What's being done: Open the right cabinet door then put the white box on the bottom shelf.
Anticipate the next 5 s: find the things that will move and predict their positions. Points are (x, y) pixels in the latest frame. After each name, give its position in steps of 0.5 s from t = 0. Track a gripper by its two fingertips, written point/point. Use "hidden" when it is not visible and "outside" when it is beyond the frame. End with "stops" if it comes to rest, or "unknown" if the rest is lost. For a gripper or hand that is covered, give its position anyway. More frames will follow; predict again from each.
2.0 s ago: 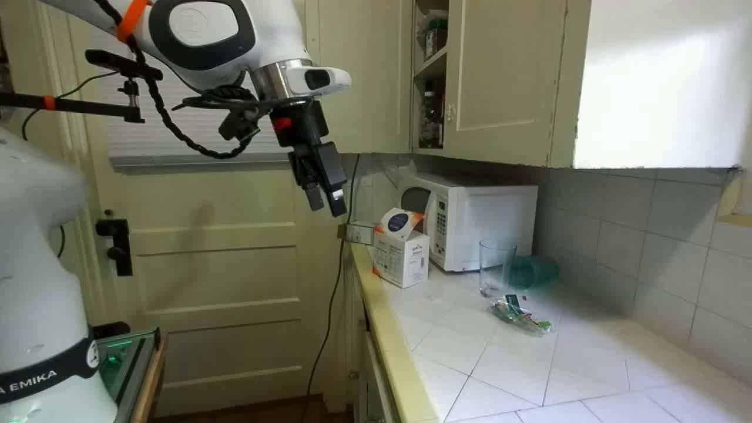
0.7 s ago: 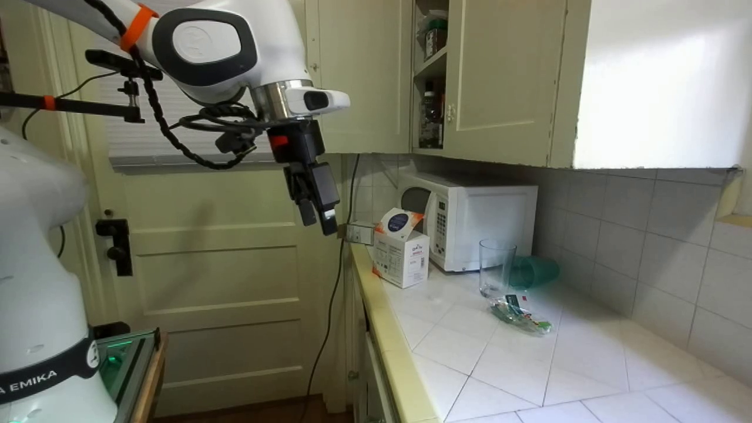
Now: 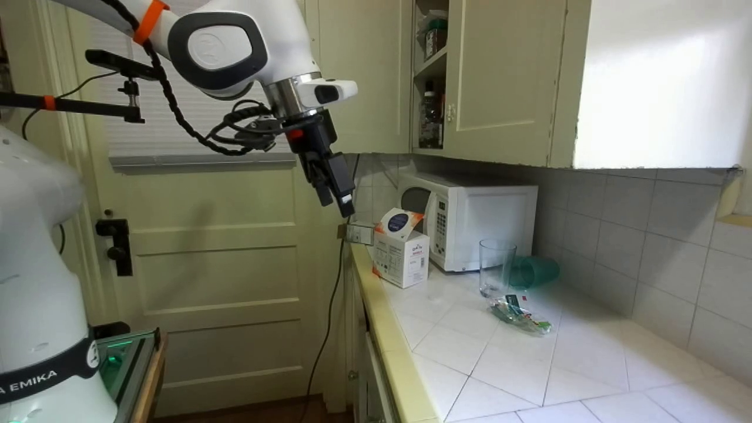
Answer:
gripper: (349, 216)/(329, 207) (372, 202)/(350, 194) (410, 99)/(387, 104) (423, 29)/(400, 43) (429, 4)/(406, 23) outside outside outside outside outside outside

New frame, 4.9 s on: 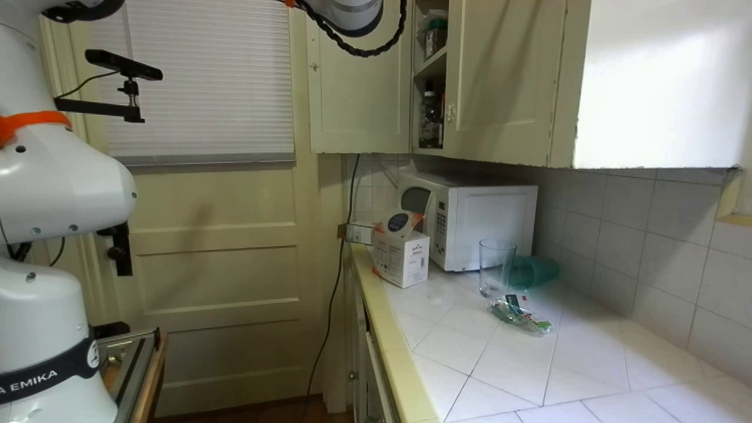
cream cabinet door: (502, 75) (502, 75) (500, 75) (499, 75) (492, 76) (450, 79) (402, 78) (384, 78) (377, 77) stops

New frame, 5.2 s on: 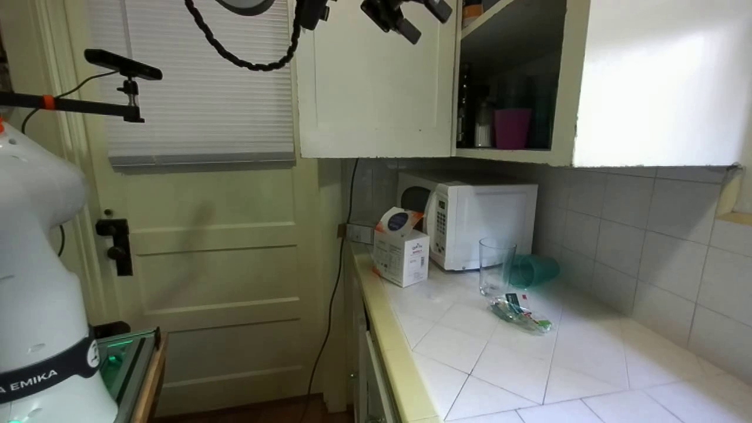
gripper: (448, 21)/(419, 42) (438, 112)/(411, 115) (422, 132)/(397, 132) (425, 149)/(396, 144) (433, 221)/(404, 202) (435, 239)/(409, 222) (436, 239)/(411, 220) (441, 248)/(418, 228) (444, 257)/(422, 236) (440, 257)/(418, 233) (426, 257)/(407, 231)

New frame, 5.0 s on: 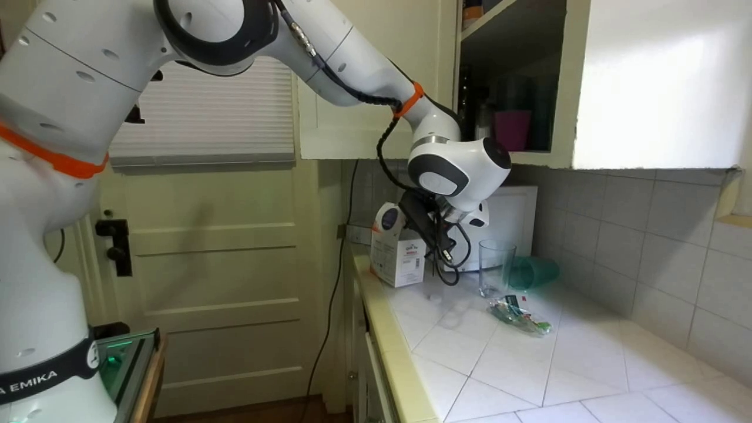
white tea box: (397, 250) (397, 251) (397, 252) (389, 257) (378, 255) (370, 244) (373, 214) (367, 202) (379, 178) (408, 134) (417, 124)
gripper: (426, 257)/(407, 231) (438, 260)/(418, 236) (429, 253)/(421, 242) (419, 253)/(418, 252) (412, 254)/(412, 254) (397, 232)/(396, 231) (398, 191)/(397, 190) (382, 179)/(382, 178) (387, 174)/(388, 173) (426, 87)/(426, 87) (430, 111)/(430, 110)

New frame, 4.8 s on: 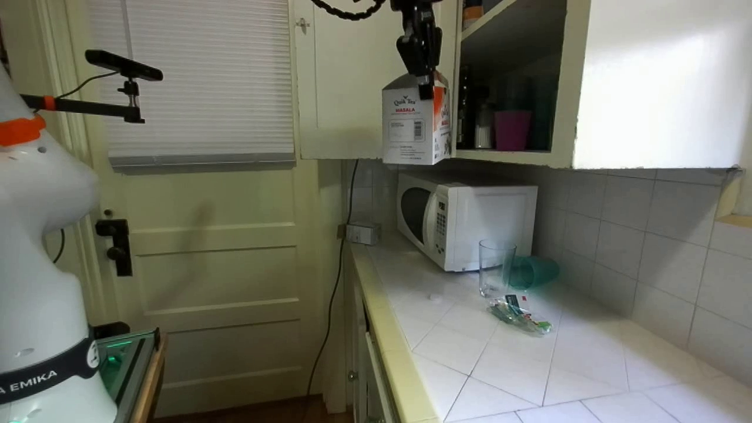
white tea box: (415, 120) (423, 127) (444, 121) (454, 114) (449, 116) (457, 113) (471, 112) (480, 111) (482, 115) (486, 117) (490, 117)
gripper: (428, 99)/(429, 99) (430, 115)/(431, 114) (442, 111)/(442, 111) (451, 97)/(451, 97) (445, 102)/(445, 102) (457, 98)/(457, 97) (475, 99)/(475, 98) (484, 97)/(484, 96) (491, 97)/(492, 96) (489, 91)/(500, 79) (476, 90)/(495, 74)

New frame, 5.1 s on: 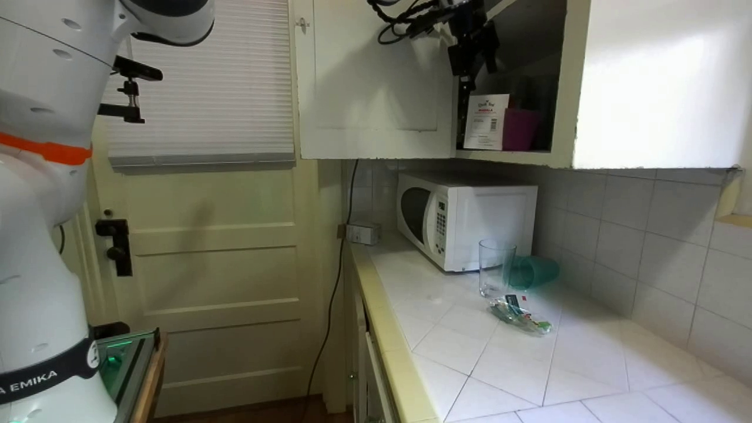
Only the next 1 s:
gripper: (474, 90)/(494, 74) (479, 83)/(505, 62) (438, 95)/(470, 80)

